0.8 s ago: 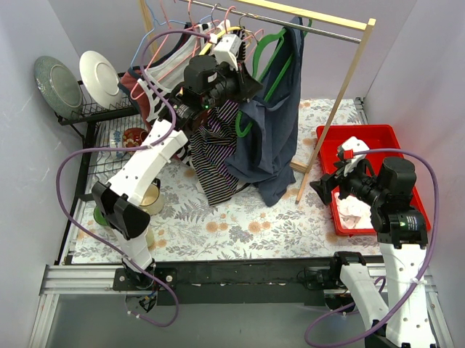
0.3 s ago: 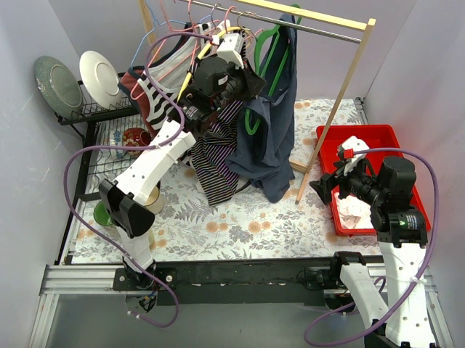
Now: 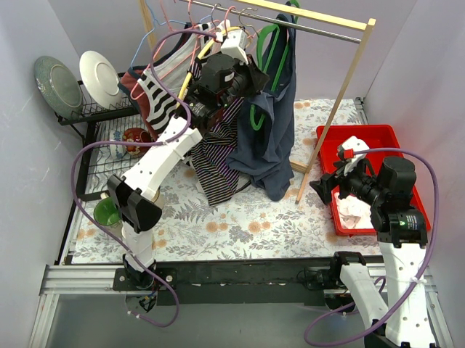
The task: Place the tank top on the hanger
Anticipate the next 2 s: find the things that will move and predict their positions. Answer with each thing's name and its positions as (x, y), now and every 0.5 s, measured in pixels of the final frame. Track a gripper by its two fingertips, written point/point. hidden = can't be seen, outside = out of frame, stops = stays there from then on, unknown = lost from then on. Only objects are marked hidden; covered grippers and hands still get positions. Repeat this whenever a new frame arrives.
navy blue tank top: (267, 120) (267, 120) (264, 131) stops
green hanger: (271, 62) (272, 64) (267, 85) stops
robot's left gripper: (265, 76)/(267, 76) (268, 79)/(270, 79) (254, 84)/(274, 86) (217, 104)/(241, 115) (185, 154)/(206, 166)
robot's right gripper: (311, 181)/(333, 163) (310, 182)/(333, 165) (312, 182)/(334, 165) (328, 165)/(358, 150) (370, 140)/(408, 142)

